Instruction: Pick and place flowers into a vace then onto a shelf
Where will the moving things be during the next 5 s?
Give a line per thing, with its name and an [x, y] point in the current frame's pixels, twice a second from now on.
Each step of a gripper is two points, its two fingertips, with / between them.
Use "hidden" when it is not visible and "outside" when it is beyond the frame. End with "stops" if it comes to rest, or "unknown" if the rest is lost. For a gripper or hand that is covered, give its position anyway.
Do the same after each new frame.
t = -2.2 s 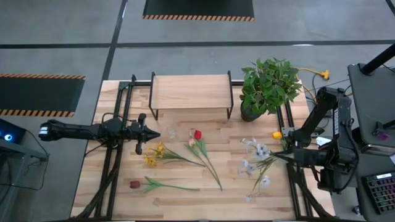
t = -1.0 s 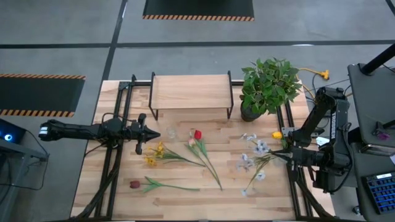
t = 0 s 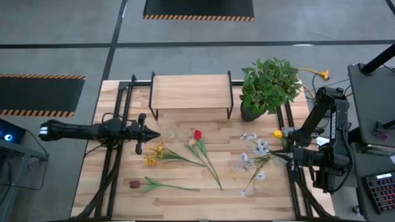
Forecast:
pale blue flower bunch: [257, 160] [256, 160] [255, 158] [255, 156] [254, 155] [254, 155] [254, 154] [253, 143] [229, 154] [223, 163] [223, 165]
robot's right gripper: [272, 152]/[272, 152] [272, 152]/[272, 152] [271, 152]/[271, 152] [270, 152]/[270, 152] [269, 150]/[269, 150] [268, 150]/[268, 150] [269, 151]/[269, 151] [266, 150]/[266, 150] [247, 159]/[247, 159] [244, 167]/[245, 164] [257, 183]/[260, 177]

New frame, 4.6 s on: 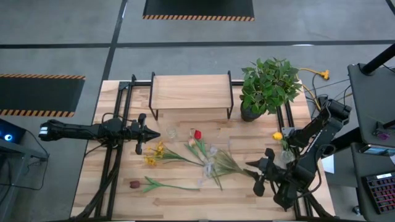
yellow tulip: [283, 143] [283, 143] [283, 143] [283, 143] [283, 143] [283, 143] [278, 142] [269, 141] [264, 139] [253, 136] [247, 131]
clear glass vase: [287, 158] [287, 158] [287, 158] [287, 158] [287, 158] hidden hidden [278, 155] [265, 149] [254, 143] [254, 143]
robot's right gripper: [244, 169]/[246, 164] [262, 182]/[266, 177] [285, 180]/[291, 175] [284, 171]/[290, 166] [285, 163]/[294, 157] [283, 157]/[292, 152] [284, 156]/[289, 153] [275, 153]/[279, 150] [264, 146]/[268, 143] [254, 140]/[258, 137] [252, 140]/[256, 138]

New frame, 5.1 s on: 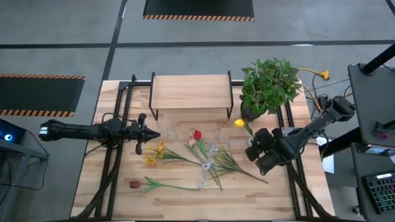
pale blue flower bunch: [223, 165] [223, 165] [223, 165] [223, 165] [223, 165] [223, 165] [223, 165] [224, 165] [225, 167] [228, 168] [237, 158]
robot's right gripper: [252, 141]/[256, 138] [250, 142]/[257, 137] [251, 142]/[258, 136] [247, 169]/[251, 158] [239, 182]/[243, 171] [236, 172]/[241, 163] [233, 169]/[237, 160] [234, 171]/[237, 163] [237, 170]/[237, 169] [236, 170]/[236, 170] [245, 164]/[245, 164]

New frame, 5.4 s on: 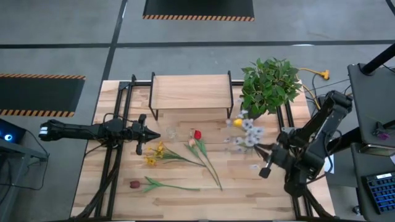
pale blue flower bunch: [249, 138] [252, 133] [252, 123] [251, 119] [251, 114] [251, 111] [251, 111] [251, 113] [248, 118] [246, 122] [247, 126]
robot's right gripper: [252, 143]/[253, 143] [256, 138]/[256, 138] [255, 131]/[255, 131] [253, 126]/[253, 126] [252, 121]/[252, 121] [252, 120]/[252, 120] [252, 119]/[253, 119] [252, 121]/[252, 121] [249, 126]/[249, 126] [249, 132]/[249, 132] [248, 135]/[250, 133]

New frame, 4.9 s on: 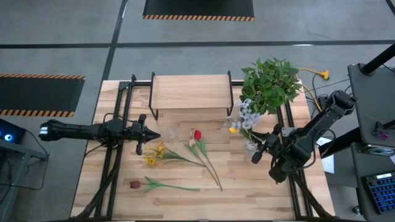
pale blue flower bunch: [246, 124] [251, 133] stops
yellow tulip: [243, 134] [248, 144] stops
robot's right gripper: [249, 133]/[250, 132] [248, 138]/[252, 131] [251, 137]/[255, 130] [255, 145]/[257, 138] [256, 161]/[257, 154] [253, 176]/[255, 168] [238, 189]/[241, 180] [216, 194]/[220, 185] [209, 175]/[214, 170] [210, 165]/[213, 162] [210, 165]/[216, 160]

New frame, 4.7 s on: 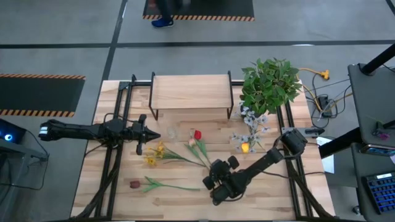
bright red tulip: [206, 154] [206, 154] [206, 154] [215, 163] [227, 177] [233, 179] [234, 179] [234, 179] [234, 179] [237, 180] [242, 183]
robot's right gripper: [211, 166]/[215, 163] [210, 163]/[216, 159] [213, 164]/[216, 162] [222, 172]/[222, 172] [240, 186]/[240, 186] [239, 187]/[241, 184] [225, 174]/[230, 168] [226, 175]/[231, 169] [228, 175]/[231, 170] [230, 176]/[230, 176] [232, 173]/[233, 173]

